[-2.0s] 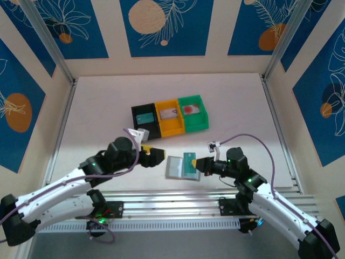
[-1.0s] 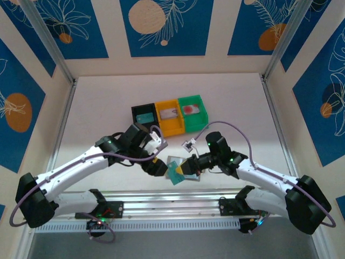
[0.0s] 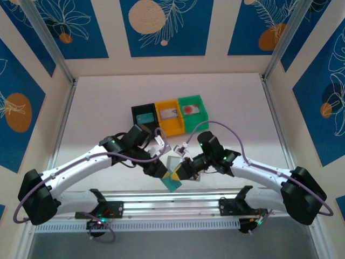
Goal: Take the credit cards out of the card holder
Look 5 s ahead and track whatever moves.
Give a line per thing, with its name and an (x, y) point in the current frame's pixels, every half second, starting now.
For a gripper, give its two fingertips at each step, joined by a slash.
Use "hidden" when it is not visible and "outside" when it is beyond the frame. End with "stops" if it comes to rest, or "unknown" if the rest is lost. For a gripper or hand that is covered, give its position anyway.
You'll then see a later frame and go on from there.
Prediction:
teal credit card: (170, 180) (169, 181) (166, 173) (155, 153) (146, 133) (145, 122) (144, 117) stops
robot's left gripper: (166, 169)/(168, 173) (168, 172)/(168, 172) (165, 169)/(165, 169) (152, 146)/(152, 146) (141, 124)/(141, 124) (142, 115)/(142, 115) (143, 110)/(143, 110) stops
robot's right gripper: (171, 176)/(171, 176) (171, 176)/(171, 176) (173, 170)/(175, 166) (187, 152)/(197, 147) (201, 143)/(219, 142) (210, 144)/(230, 141) (213, 143)/(233, 141) stops

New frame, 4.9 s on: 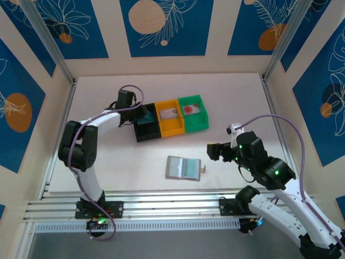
robot's left gripper: (144, 110)/(145, 110) (141, 110)/(144, 108) (137, 106)/(142, 103) (145, 112)/(150, 109) (151, 149)/(159, 148) (155, 160)/(165, 160) (155, 164)/(166, 164) (156, 167)/(167, 168) stops
robot's right gripper: (213, 143)/(233, 141) (212, 143)/(232, 141) (212, 144)/(232, 141) (208, 145)/(227, 143) (200, 153)/(215, 151) (193, 162)/(206, 162) (191, 165)/(201, 165) (189, 166)/(198, 166) (189, 166)/(197, 167) (190, 166)/(197, 167) (188, 166)/(193, 166)

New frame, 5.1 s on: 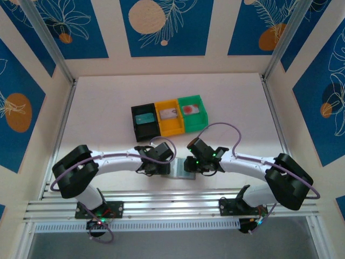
teal credit card: (185, 168) (185, 169) (185, 169) (184, 168) (183, 168) (181, 167) (178, 167) (176, 166) (174, 166) (173, 166) (170, 167)
robot's left gripper: (157, 168)/(167, 168) (156, 168)/(167, 168) (156, 168)/(167, 168) (156, 168)/(167, 168) (156, 169)/(167, 169) (156, 169)/(167, 169) (156, 169)/(167, 169) (156, 169)/(167, 169) (149, 171)/(160, 171) (140, 166)/(152, 166) (134, 167)/(146, 166)
robot's right gripper: (188, 166)/(192, 166) (186, 166)/(189, 166) (186, 165)/(193, 165) (185, 165)/(191, 166) (183, 165)/(189, 165) (184, 165)/(188, 166) (180, 163)/(184, 163) (177, 163)/(179, 163) (176, 163)/(180, 163) (175, 163)/(180, 164) (168, 164)/(173, 165)

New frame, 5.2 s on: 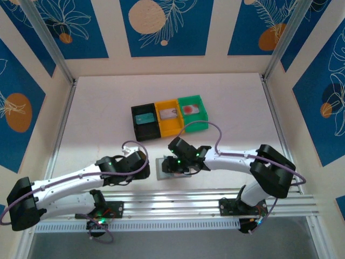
robot's left gripper: (133, 167)/(145, 166) (134, 168)/(146, 167) (142, 170)/(155, 169) (147, 173)/(160, 172) stops
robot's right gripper: (165, 167)/(170, 168) (166, 164)/(171, 164) (171, 162)/(175, 162) (169, 164)/(174, 165) (170, 165)/(173, 166) stops

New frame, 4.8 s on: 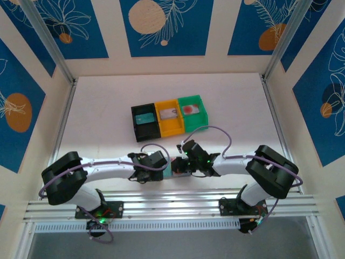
teal credit card: (167, 168) (168, 168) (169, 167) (170, 167) (170, 167) (170, 167) (171, 167) (175, 164) (181, 162) (179, 164) (172, 168)
robot's left gripper: (147, 175)/(159, 174) (147, 175)/(159, 174) (147, 175)/(159, 174) (148, 175)/(160, 175) (148, 175)/(160, 175) (148, 175)/(160, 175) (148, 175)/(160, 175) (148, 175)/(160, 175) (148, 173)/(161, 173) (146, 155)/(160, 157) (146, 156)/(159, 159)
robot's right gripper: (172, 165)/(173, 165) (173, 165)/(173, 165) (177, 164)/(177, 164) (177, 165)/(177, 165) (174, 166)/(177, 167) (172, 167)/(175, 167) (174, 167)/(174, 167) (181, 164)/(181, 164) (188, 160)/(189, 160) (186, 163)/(186, 163) (178, 167)/(179, 167)

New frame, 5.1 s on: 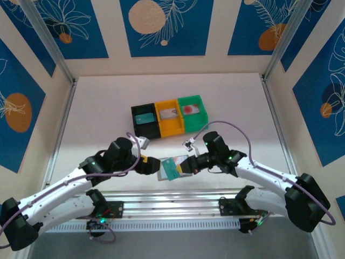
teal credit card: (170, 169) (169, 173) (168, 175) (167, 176) (166, 173) (166, 169) (167, 165) (168, 161) (170, 158) (176, 156) (172, 166)
robot's left gripper: (147, 156)/(160, 160) (158, 160)/(167, 163) (162, 164)/(167, 166) (164, 166)/(165, 166) (164, 164)/(164, 164) (158, 156)/(158, 156) (158, 152)/(158, 152) (160, 152)/(160, 152) (159, 153)/(161, 152) (152, 152)/(159, 154) (159, 157)/(165, 162)
robot's right gripper: (178, 168)/(178, 168) (175, 171)/(175, 170) (174, 173)/(174, 173) (174, 174)/(174, 174) (174, 171)/(174, 170) (180, 163)/(184, 161) (171, 167)/(176, 165) (171, 163)/(173, 162) (174, 160)/(174, 160) (182, 158)/(183, 158) (178, 166)/(178, 166)

